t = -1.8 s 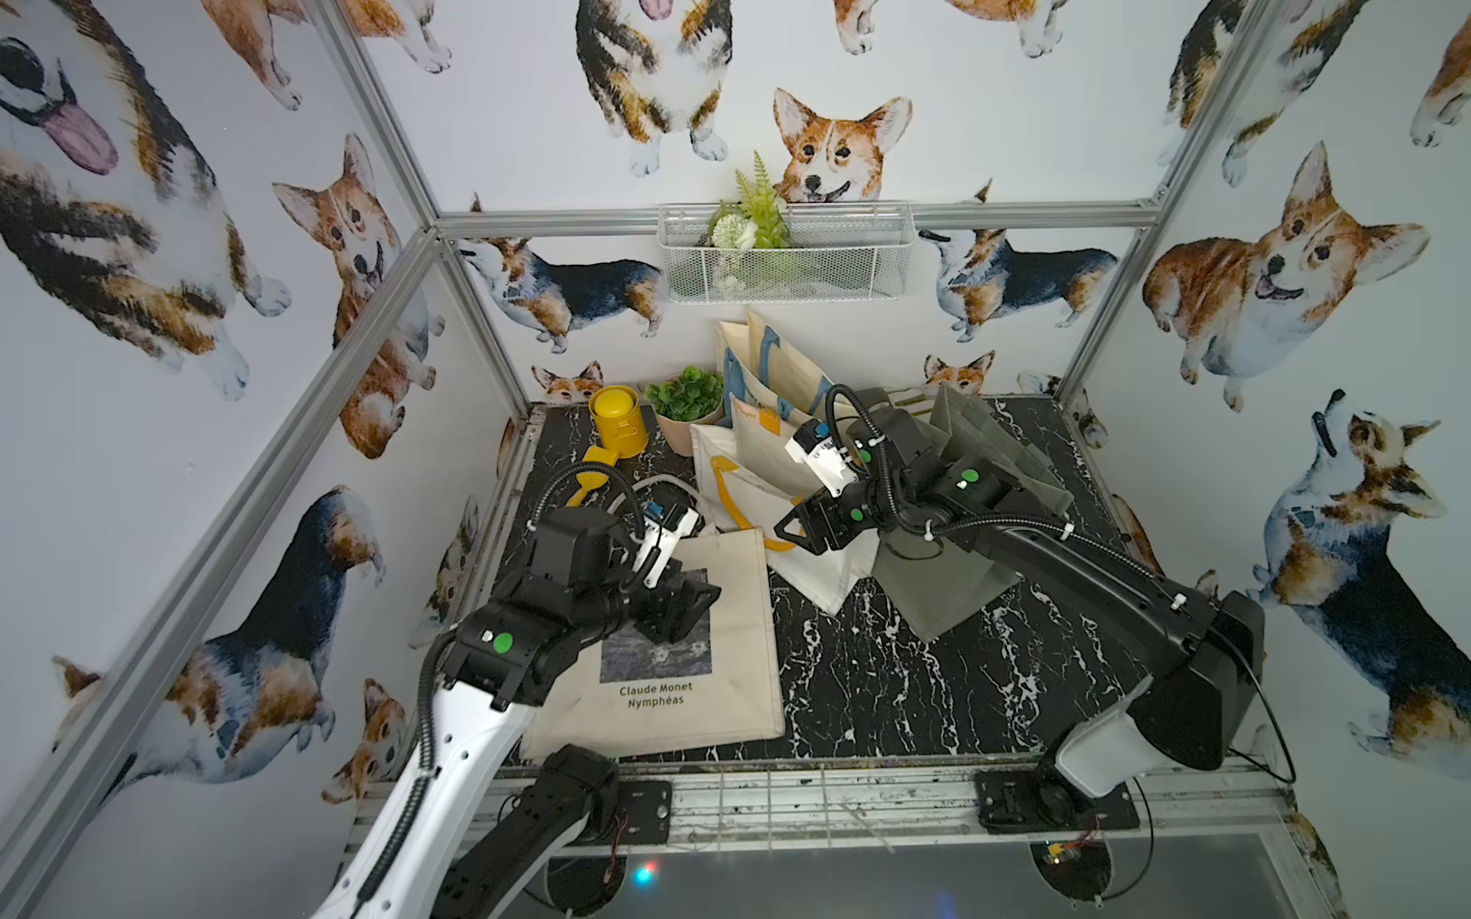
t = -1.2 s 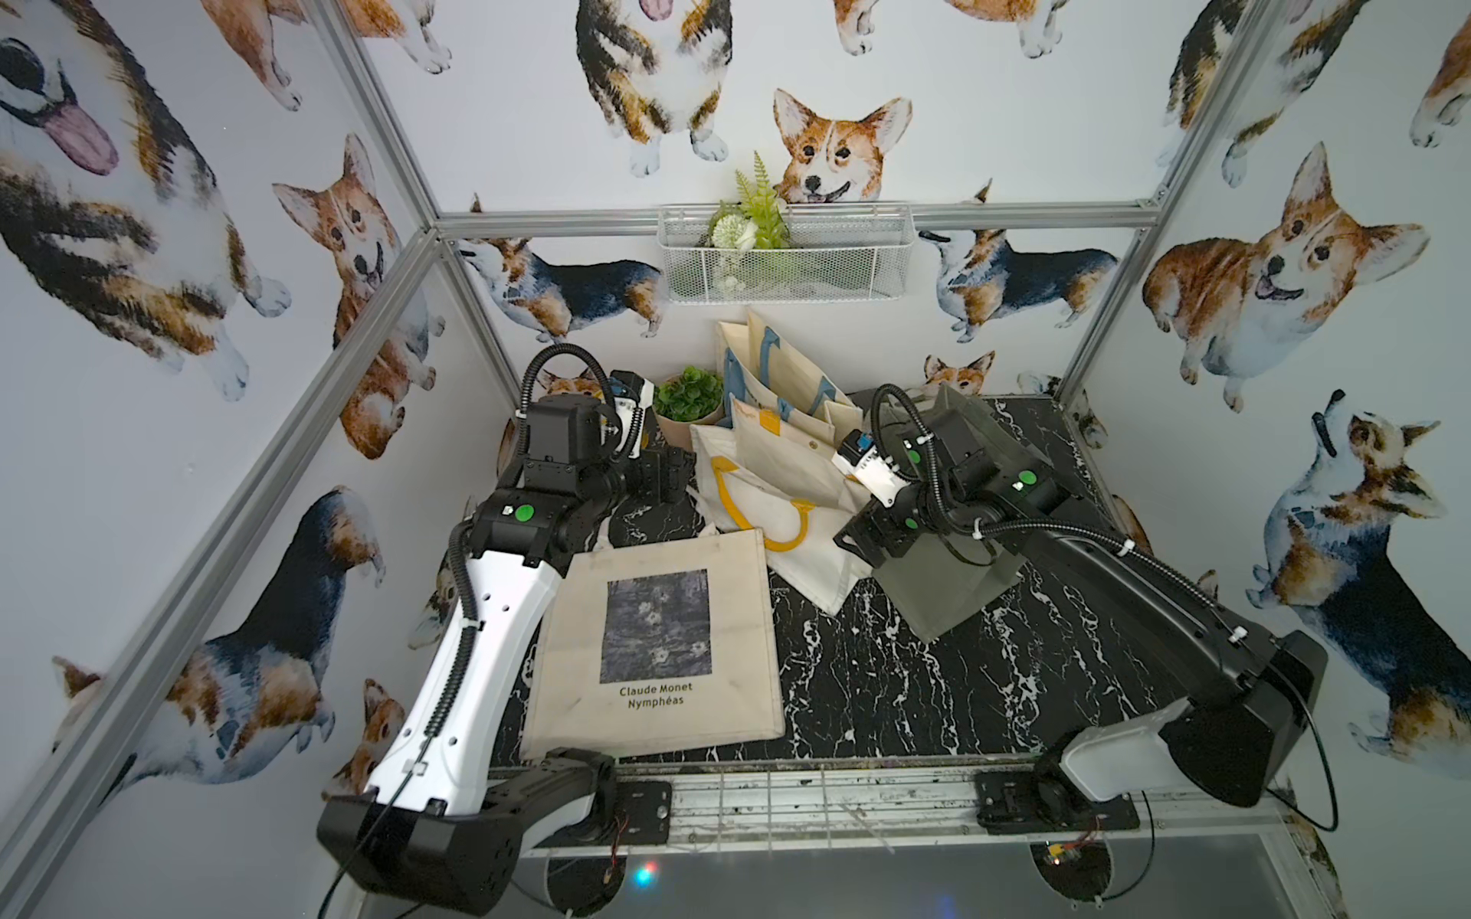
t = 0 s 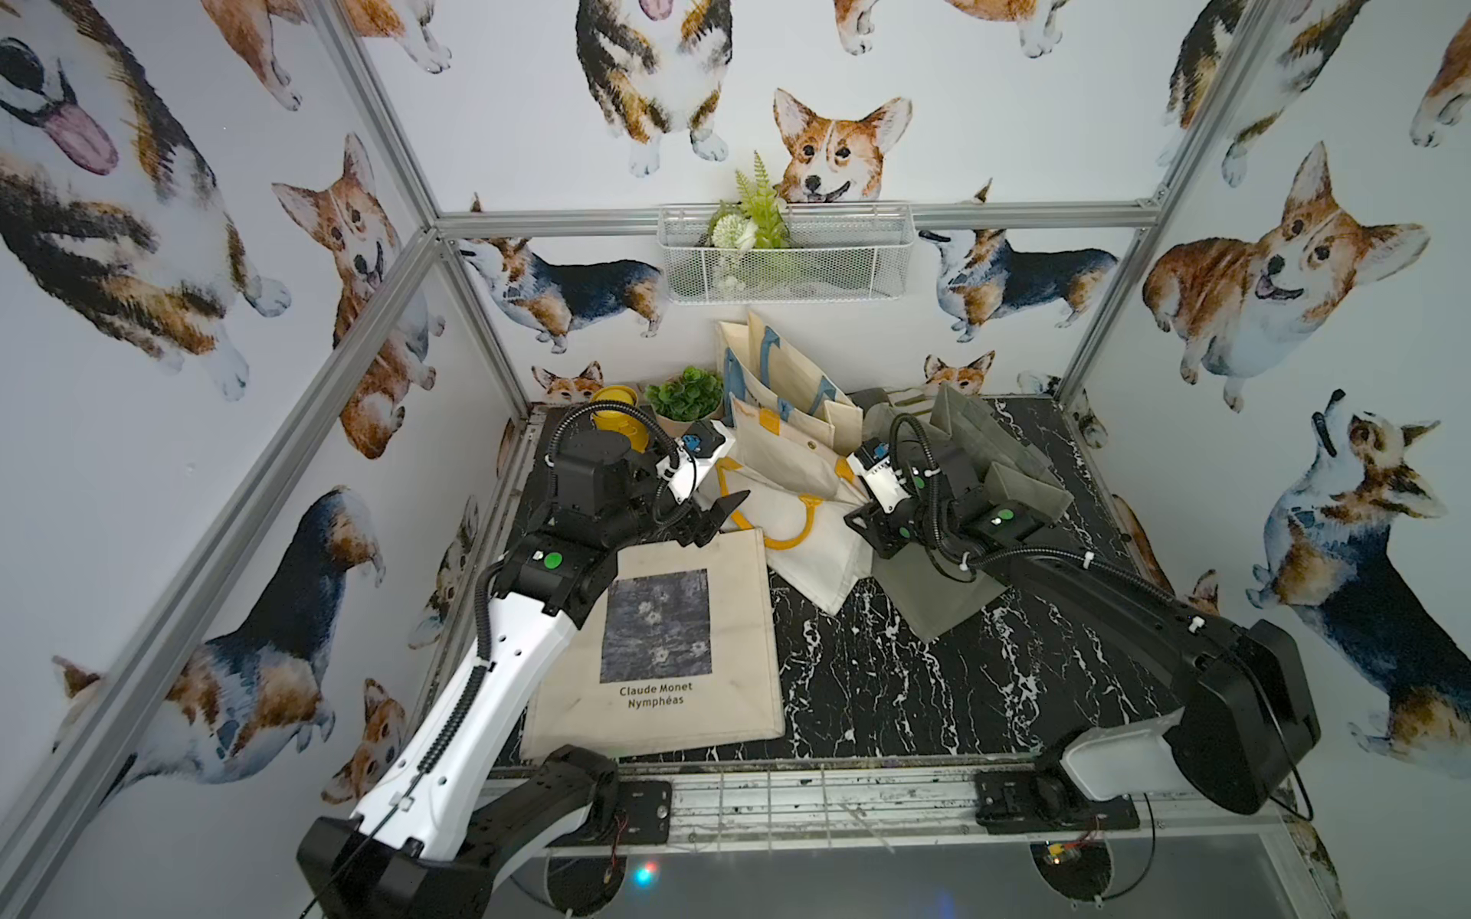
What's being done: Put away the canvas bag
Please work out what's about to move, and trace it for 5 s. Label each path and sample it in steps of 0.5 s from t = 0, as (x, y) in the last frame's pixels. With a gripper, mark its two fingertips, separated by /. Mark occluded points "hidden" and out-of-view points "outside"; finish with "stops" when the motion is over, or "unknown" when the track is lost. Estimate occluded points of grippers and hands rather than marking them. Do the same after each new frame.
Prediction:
white tote bag with yellow handles: (791, 503) (801, 506) (803, 507) (804, 508) (795, 538) (802, 572) (797, 570) (795, 571) (793, 572) (807, 560) (827, 551)
robot's left gripper: (711, 450)/(746, 491) (787, 454)/(802, 518) (815, 444)/(820, 512) (815, 433)/(823, 503) (831, 464)/(837, 539) (846, 491)/(850, 564) (838, 505)/(851, 579) (845, 515)/(849, 534) (824, 521)/(826, 529) (799, 505)/(801, 513) (768, 462)/(795, 529)
robot's right gripper: (847, 519)/(858, 510) (871, 511)/(873, 508) (895, 493)/(897, 491) (892, 492)/(894, 489) (894, 507)/(895, 504) (890, 520)/(891, 517) (883, 531)/(884, 528) (884, 543)/(884, 540) (885, 574)/(895, 531) (896, 549)/(900, 533) (906, 527)/(906, 525)

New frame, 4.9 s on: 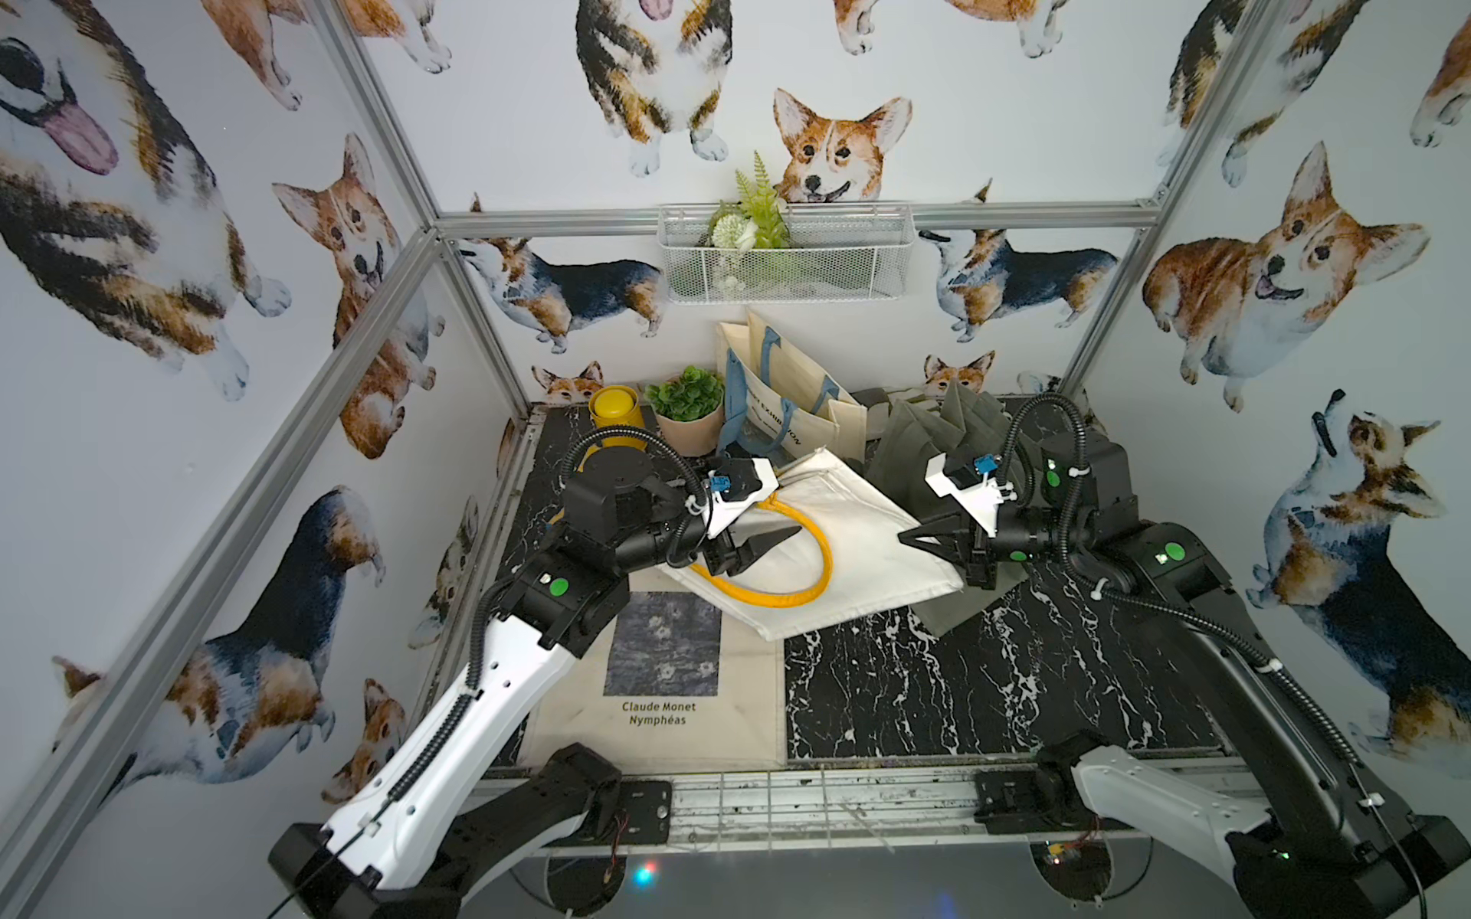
white tote bag with yellow handles: (821, 549) (853, 561) (867, 572) (858, 565) (846, 555) (856, 539) (868, 556) (863, 556) (868, 534) stops
robot's left gripper: (775, 472)/(798, 527) (795, 448)/(810, 525) (852, 455)/(851, 527) (844, 511)/(844, 514) (816, 492)/(817, 495) (828, 448)/(846, 511) (879, 464)/(886, 528) (853, 487)/(853, 491) (813, 458)/(815, 461) (802, 430)/(826, 483) (860, 434)/(870, 472)
robot's right gripper: (902, 533)/(902, 531) (914, 536)/(915, 533) (920, 538)/(921, 536) (914, 534)/(915, 529) (908, 567)/(922, 532) (919, 520)/(919, 518) (927, 531)/(927, 529) (915, 556)/(931, 516) (894, 531)/(906, 504) (901, 516)/(901, 514) (903, 527)/(904, 526)

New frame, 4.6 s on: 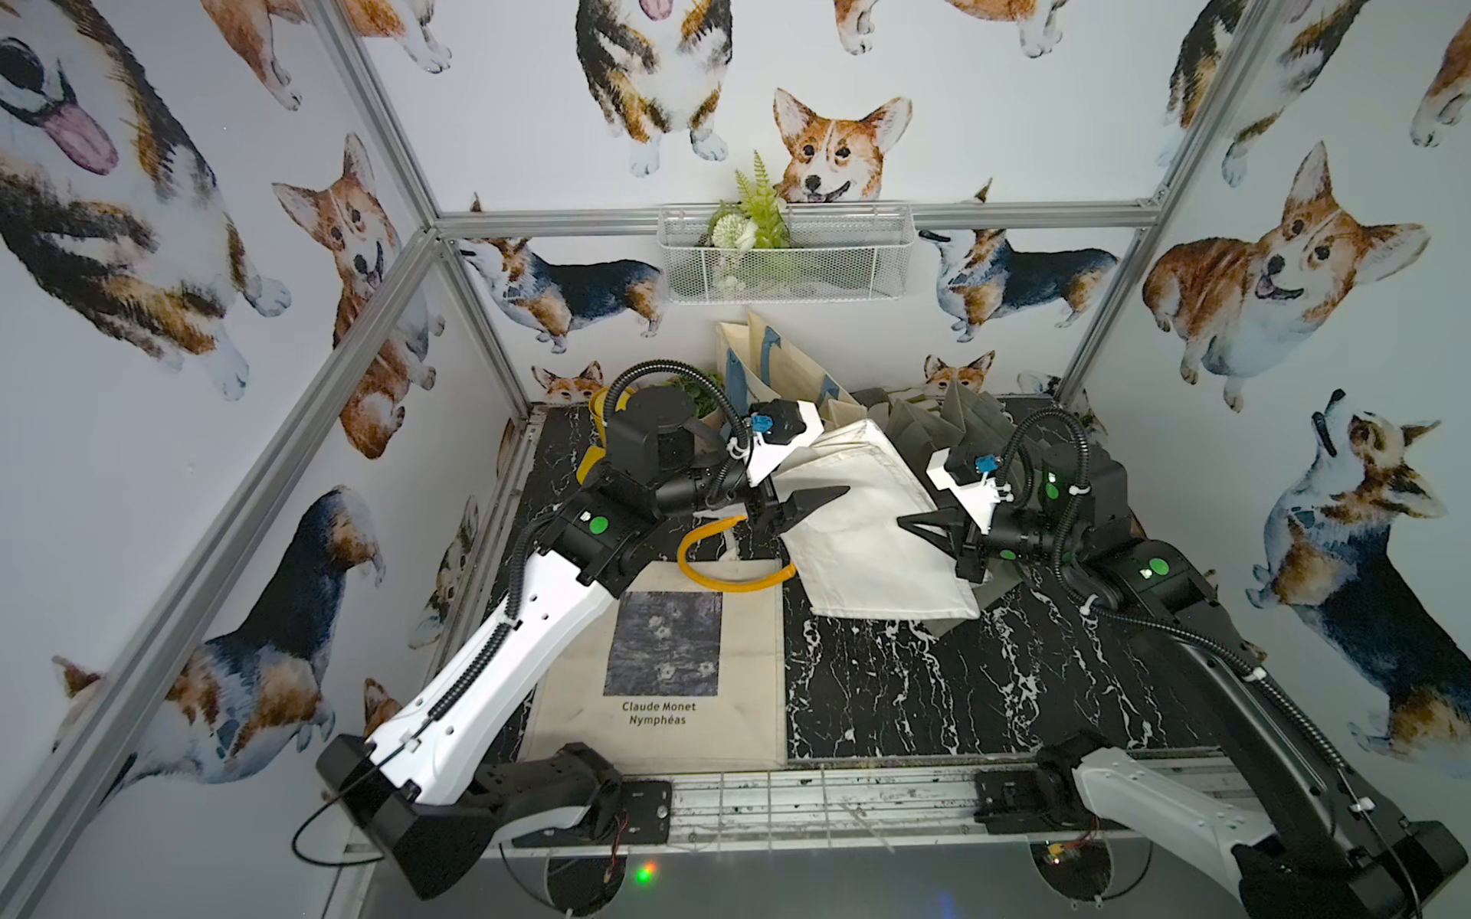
white tote bag with yellow handles: (867, 524) (864, 531) (846, 510) (829, 463) (800, 431) (758, 435) (720, 462) (674, 593) (680, 619) stops
robot's left gripper: (823, 426)/(846, 486) (871, 455)/(872, 460) (823, 418)/(824, 422) (786, 382)/(794, 394) (706, 380)/(739, 399) (623, 394)/(659, 395) (594, 384)/(640, 381) (504, 449)/(561, 442) (526, 468)/(578, 461) (572, 565)/(617, 542) (577, 609)/(618, 578)
robot's right gripper: (900, 519)/(900, 518) (904, 525)/(905, 522) (907, 564)/(924, 532) (916, 526)/(918, 524) (868, 493)/(869, 491) (831, 500)/(832, 498) (806, 500)/(807, 498) (769, 585)/(770, 582) (751, 661)/(765, 617) (792, 622)/(817, 599) (770, 598)/(781, 599)

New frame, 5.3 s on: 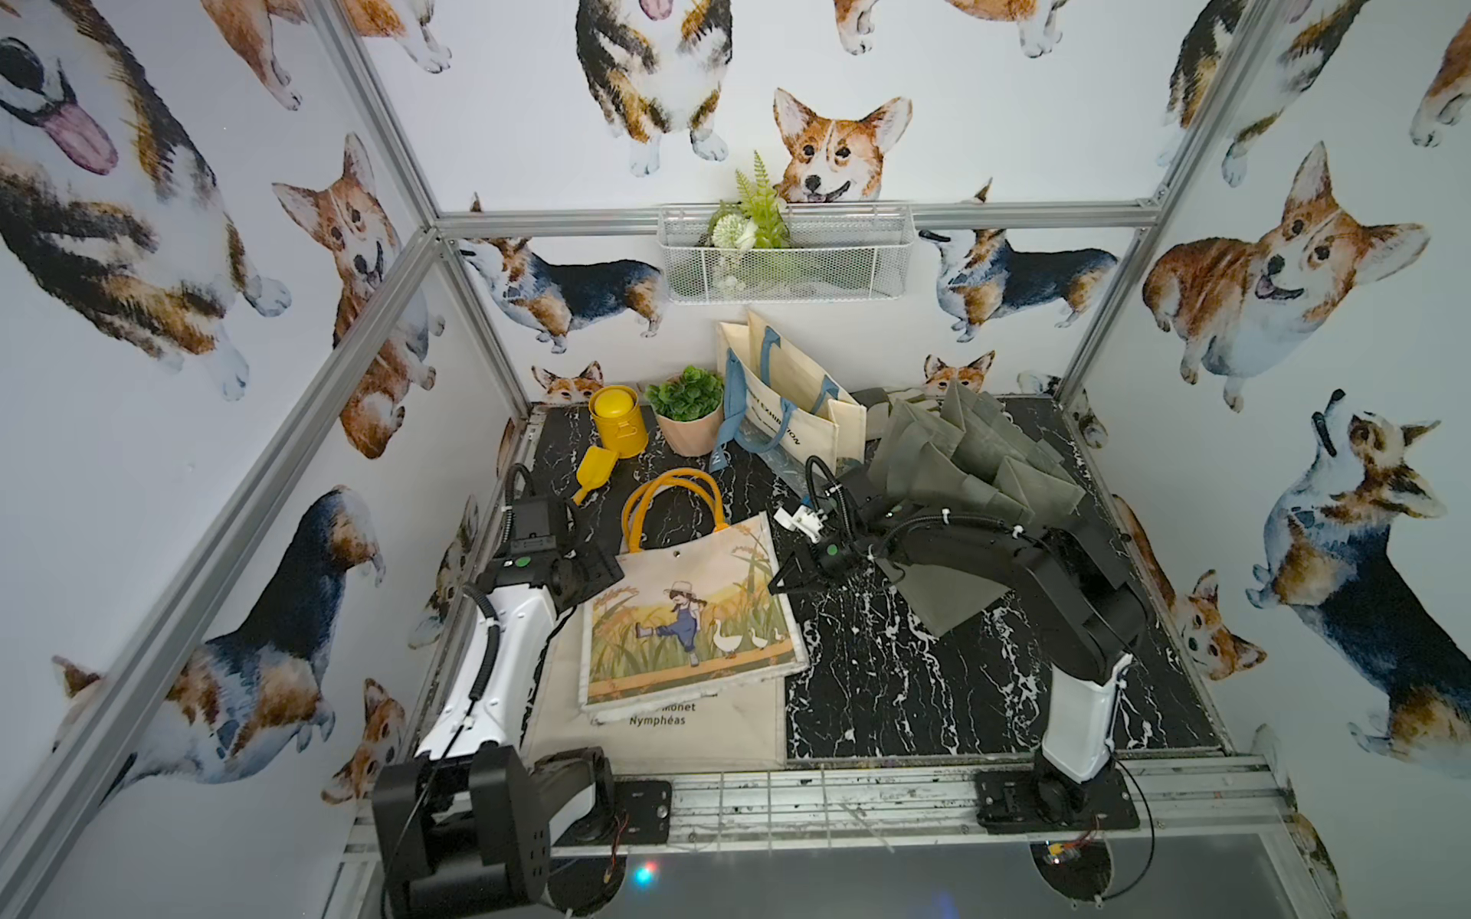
white tote bag with yellow handles: (690, 613) (676, 643) stops
olive green canvas bag: (961, 505) (961, 505) (961, 505) (959, 505) (954, 505) (952, 505) (950, 505) (940, 528) (927, 554) stops
robot's left gripper: (566, 593)/(610, 566) (572, 566)/(618, 546) (611, 613)/(645, 593) (631, 612)/(665, 592) (666, 517)/(708, 523) (747, 464)/(783, 495) (786, 444)/(818, 483) (867, 437)/(886, 493) (886, 470)/(889, 533) stops
robot's right gripper: (773, 588)/(773, 588) (769, 641)/(771, 642) (791, 612)/(811, 605) (852, 520)/(888, 499) (968, 475)/(1031, 457) (991, 509)/(1053, 500) (987, 512)/(1026, 505) (986, 521)/(988, 521) (958, 575)/(975, 562) (985, 564)/(1043, 545) (969, 587)/(1020, 568)

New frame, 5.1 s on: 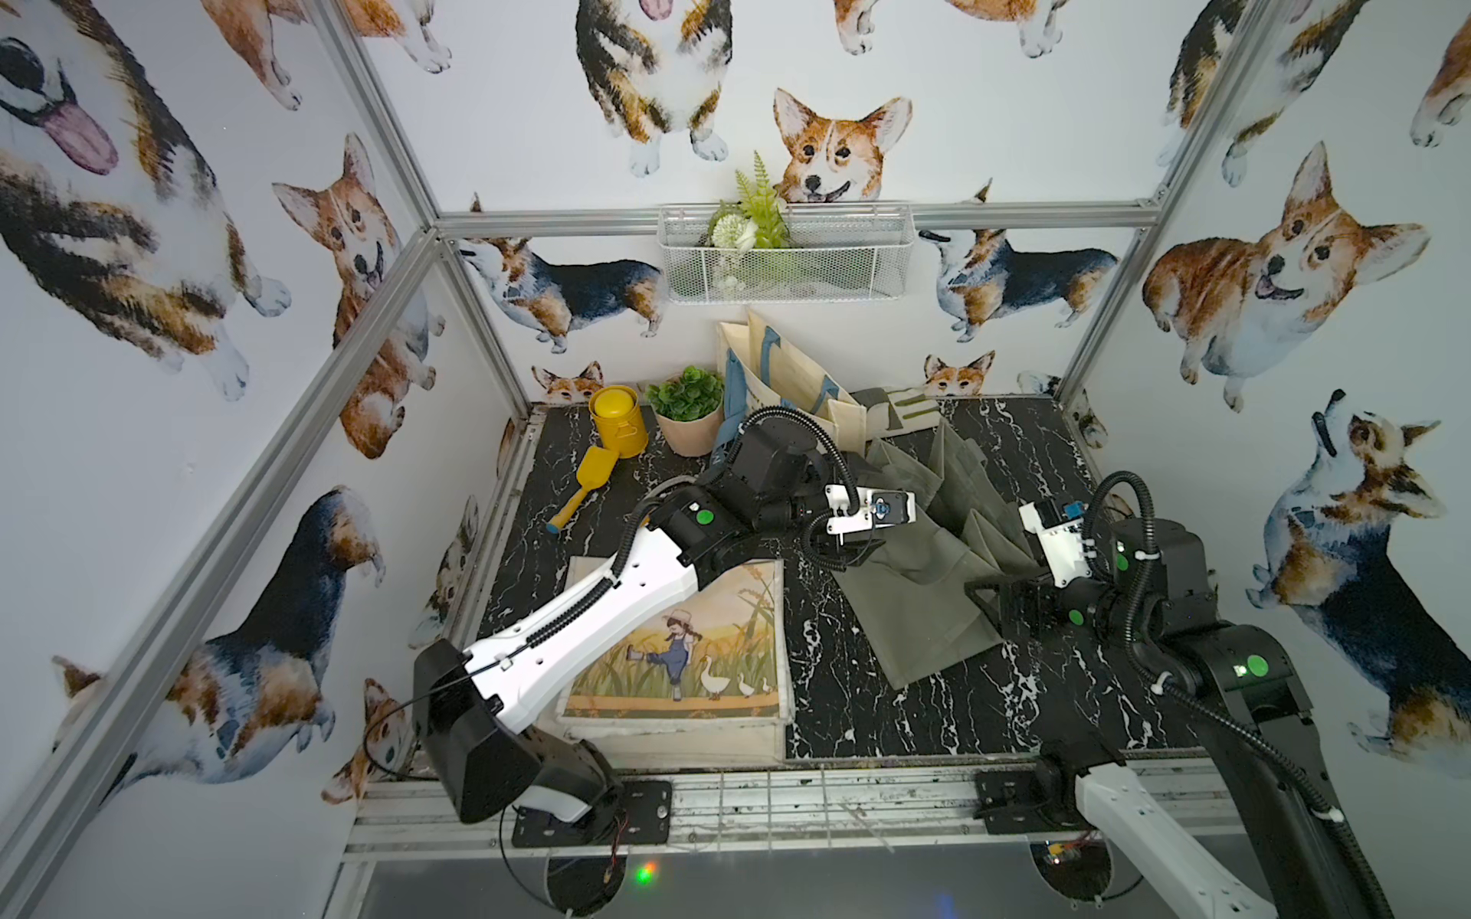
olive green canvas bag: (928, 558) (922, 565) (899, 572) (889, 605) (880, 624) (886, 595) (896, 560) (901, 560) (905, 566) stops
robot's left gripper: (879, 474)/(882, 538) (888, 455)/(891, 522) (925, 458)/(916, 530) (913, 495)/(900, 564) (901, 542)/(898, 557) (881, 509)/(881, 513) (864, 465)/(865, 468) (852, 447)/(863, 491) (854, 458)/(862, 530) (786, 458)/(797, 522) (867, 442)/(874, 517)
robot's right gripper: (967, 585)/(1017, 567) (995, 569)/(995, 569) (991, 561)/(993, 558) (975, 579)/(977, 575) (962, 581)/(964, 577) (934, 583)/(956, 534) (930, 565)/(952, 526) (946, 544)/(947, 542) (945, 550)/(946, 548) (963, 547)/(964, 546) (957, 553)/(958, 552)

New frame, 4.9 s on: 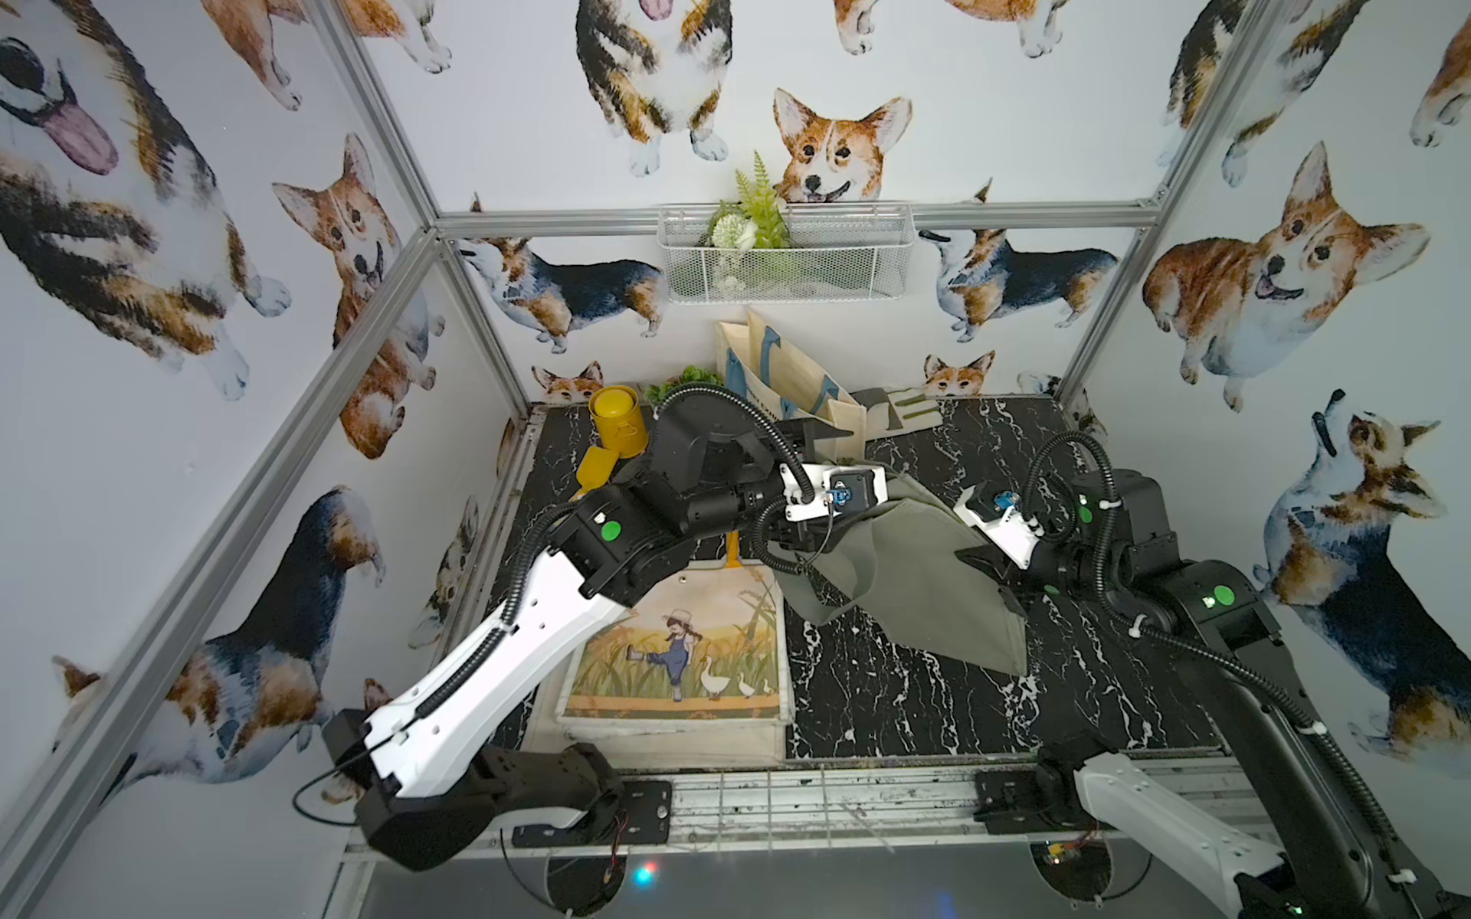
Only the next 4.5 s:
olive green canvas bag: (912, 567) (910, 577) (909, 577) (908, 577) (902, 573) (887, 528) (892, 540) (900, 557) (907, 560) (900, 571)
robot's left gripper: (851, 435)/(860, 511) (897, 454)/(900, 528) (869, 439)/(878, 517) (904, 481)/(906, 542) (884, 491)/(885, 497) (839, 449)/(842, 455) (807, 436)/(828, 479) (864, 477)/(869, 547) (928, 483)/(926, 550) (922, 527)/(922, 530)
robot's right gripper: (958, 552)/(959, 551) (958, 557)/(959, 555) (957, 559)/(958, 558) (956, 560)/(957, 558) (943, 580)/(960, 549) (948, 579)/(963, 553) (972, 558)/(973, 555) (985, 571)/(987, 568) (991, 576)/(993, 573) (982, 584)/(992, 567)

